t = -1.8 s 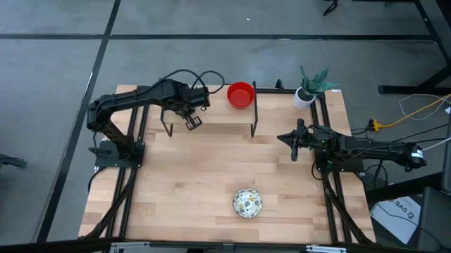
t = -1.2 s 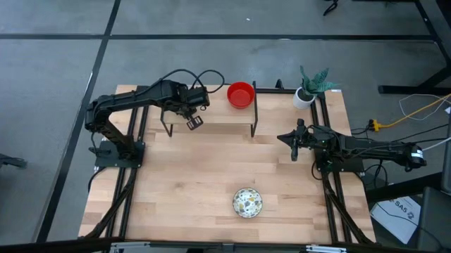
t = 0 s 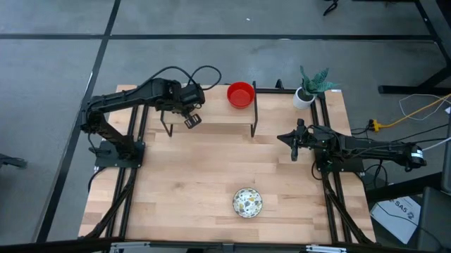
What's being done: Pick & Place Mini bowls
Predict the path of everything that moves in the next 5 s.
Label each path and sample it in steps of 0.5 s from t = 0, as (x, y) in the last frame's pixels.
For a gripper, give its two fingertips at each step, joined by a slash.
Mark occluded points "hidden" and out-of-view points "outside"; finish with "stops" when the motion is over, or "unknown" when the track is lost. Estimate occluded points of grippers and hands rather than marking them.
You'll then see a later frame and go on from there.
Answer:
robot's left gripper: (190, 105)/(190, 106) (189, 108)/(190, 108) (189, 108)/(190, 109) (188, 106)/(191, 112) (196, 106)/(199, 112) (215, 152)/(215, 159) (217, 182)/(216, 189) (219, 200)/(217, 206) (234, 202)/(230, 207) (235, 207)/(231, 210) (238, 205)/(233, 207)

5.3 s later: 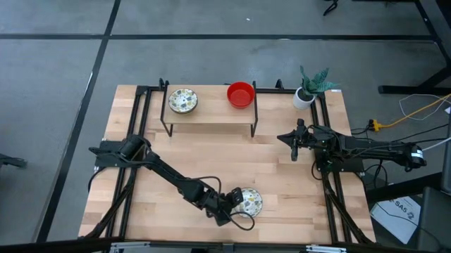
patterned mini bowl: (247, 202) (249, 199) (248, 196) (245, 190) (240, 181) (233, 167) (230, 153) (222, 129) (204, 106) (186, 93) (176, 92)
robot's left gripper: (240, 204)/(235, 206) (238, 204)/(238, 205) (239, 204)/(239, 204) (236, 200)/(236, 200) (232, 193)/(232, 193) (227, 179)/(227, 179) (226, 167)/(226, 167) (223, 146)/(223, 146) (207, 119)/(207, 119) (191, 105)/(191, 105) (180, 102)/(180, 102)

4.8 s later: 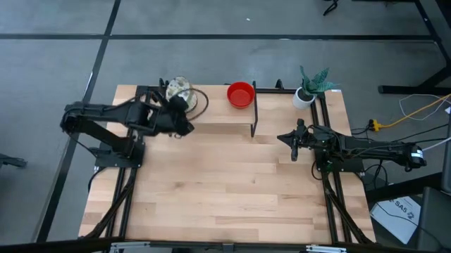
robot's left gripper: (186, 103)/(186, 103) (175, 102)/(175, 102) (181, 94)/(181, 94) (184, 96)/(184, 96) (182, 99)/(182, 99) (183, 103)/(183, 103) (183, 104)/(183, 104) (186, 108)/(186, 108) (184, 104)/(184, 104) (186, 104)/(186, 104) (188, 106)/(188, 106)

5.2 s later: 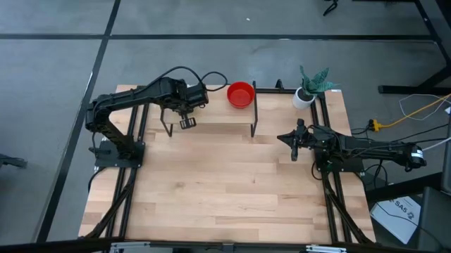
robot's left gripper: (188, 106)/(188, 106) (188, 106)/(188, 108) (188, 106)/(189, 110) (190, 103)/(192, 108) (202, 120)/(202, 126) (206, 164)/(205, 169) (186, 139)/(186, 143) (179, 131)/(180, 135) (178, 127)/(179, 131) stops

